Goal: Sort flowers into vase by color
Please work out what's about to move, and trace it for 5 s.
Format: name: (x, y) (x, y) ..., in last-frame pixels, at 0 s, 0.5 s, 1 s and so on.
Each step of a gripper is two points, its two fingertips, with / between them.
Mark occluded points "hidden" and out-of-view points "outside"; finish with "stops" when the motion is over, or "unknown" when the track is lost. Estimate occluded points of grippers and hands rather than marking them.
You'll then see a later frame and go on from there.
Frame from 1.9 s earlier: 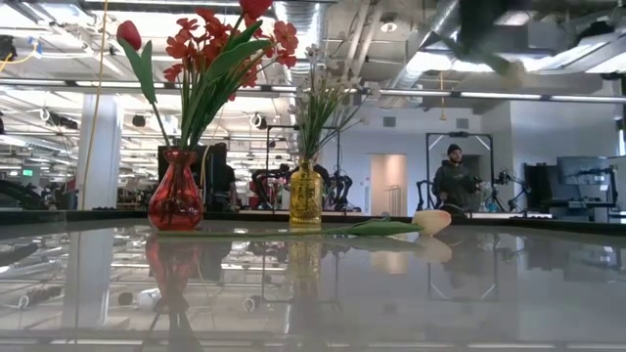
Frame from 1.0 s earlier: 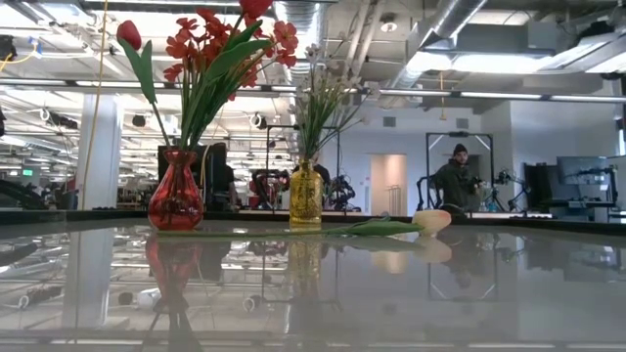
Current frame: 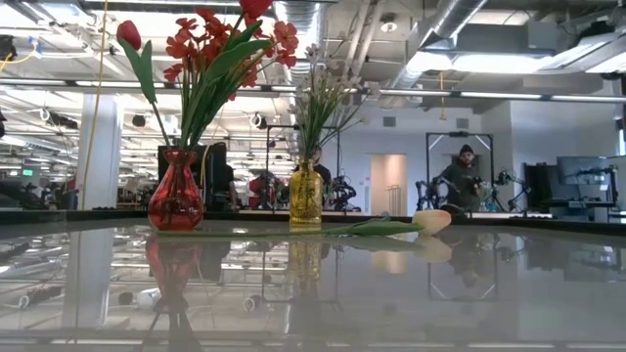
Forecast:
white tulip: hidden hidden hidden hidden hidden (276, 92) (284, 91) (293, 90) (298, 108) (300, 122) (290, 135)
robot's left gripper: outside outside (222, 48)/(222, 48) (249, 85)/(249, 85) (270, 82)/(270, 82) (282, 88)/(282, 88) (292, 92)/(292, 92) (298, 85)/(298, 85) (306, 106)/(306, 106) (308, 116)/(309, 115) (292, 120)/(297, 114)
robot's right gripper: outside outside outside outside (400, 3)/(397, 23) (408, 4)/(402, 24) stops

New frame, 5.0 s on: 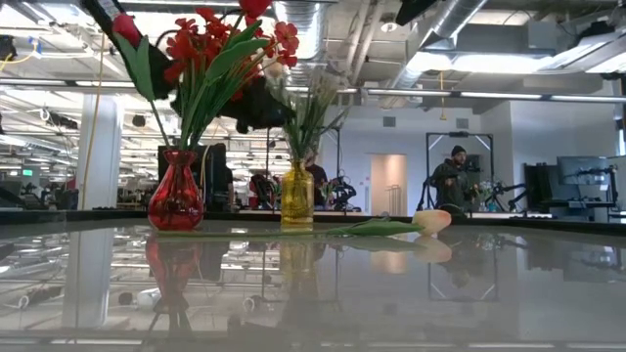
cream-pink tulip: (328, 227) (328, 227) (328, 227) (328, 227) (328, 227) (333, 212) (358, 138) (383, 64) (378, 45) (351, 63) (325, 81)
robot's left gripper: (292, 120)/(297, 114) (269, 100)/(272, 95) (233, 55)/(243, 57) (209, 41)/(219, 41) (213, 47)/(221, 46) (212, 49)/(220, 48) (212, 50)/(220, 48) (208, 57)/(218, 52) (205, 62)/(216, 54) (205, 66)/(216, 59) (205, 66)/(215, 59)
robot's right gripper: (408, 4)/(403, 25) (388, 9)/(398, 34) (342, 86)/(375, 102) (327, 181)/(369, 193) (325, 231)/(360, 246) (366, 234)/(367, 235) (397, 57)/(398, 57) (410, 52)/(410, 52) (358, 62)/(358, 62) (330, 57)/(330, 57) (319, 64)/(319, 64)

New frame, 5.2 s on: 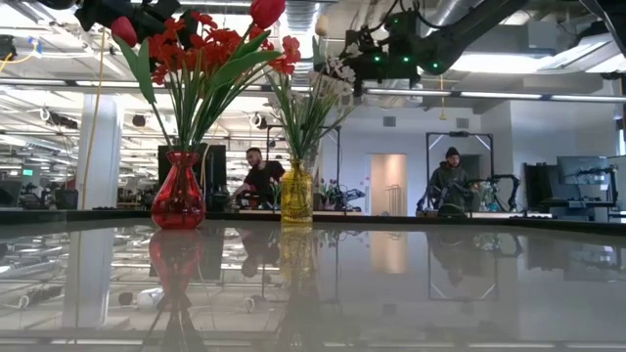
cream-pink tulip: (315, 88) (313, 99) (310, 109) (308, 120) (305, 131) (304, 135) stops
robot's right gripper: (317, 68)/(317, 68) (319, 78)/(319, 78) (320, 75)/(320, 75) (315, 83)/(315, 83) (312, 95)/(312, 95) (313, 100)/(313, 101) (315, 95)/(319, 102) (331, 91)/(334, 96) (346, 92)/(347, 94) (369, 58)/(372, 61) (361, 77)/(361, 77)

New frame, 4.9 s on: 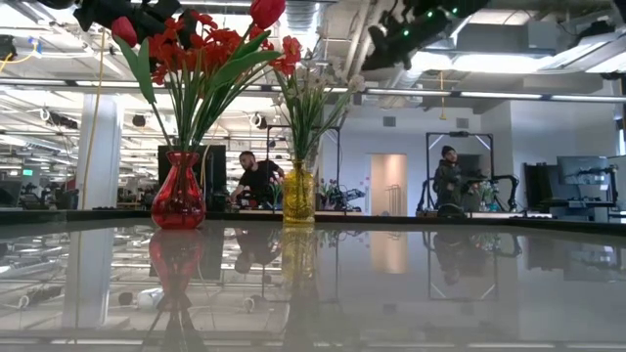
robot's left gripper: (205, 67)/(216, 60) (205, 69)/(215, 63) (205, 69)/(215, 63) (197, 33)/(206, 25) outside outside (161, 44)/(144, 9) (147, 98)/(140, 72) (141, 137)/(137, 113) (144, 112)/(142, 110) (145, 114)/(144, 113)
robot's right gripper: (363, 69)/(363, 69) (353, 79)/(353, 80) (345, 79)/(345, 79) (359, 32)/(360, 32) outside outside (426, 55)/(426, 55) (441, 95)/(440, 96) (441, 105)/(441, 105) (445, 116)/(444, 118) (462, 134)/(462, 134)

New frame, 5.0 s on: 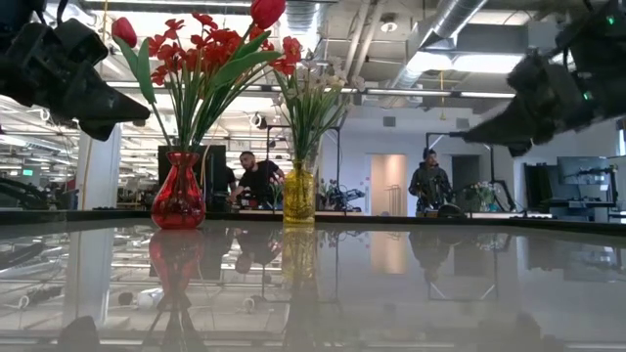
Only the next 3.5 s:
robot's right gripper: (462, 134)/(462, 134) (472, 160)/(471, 162) (475, 166)/(474, 168) stops

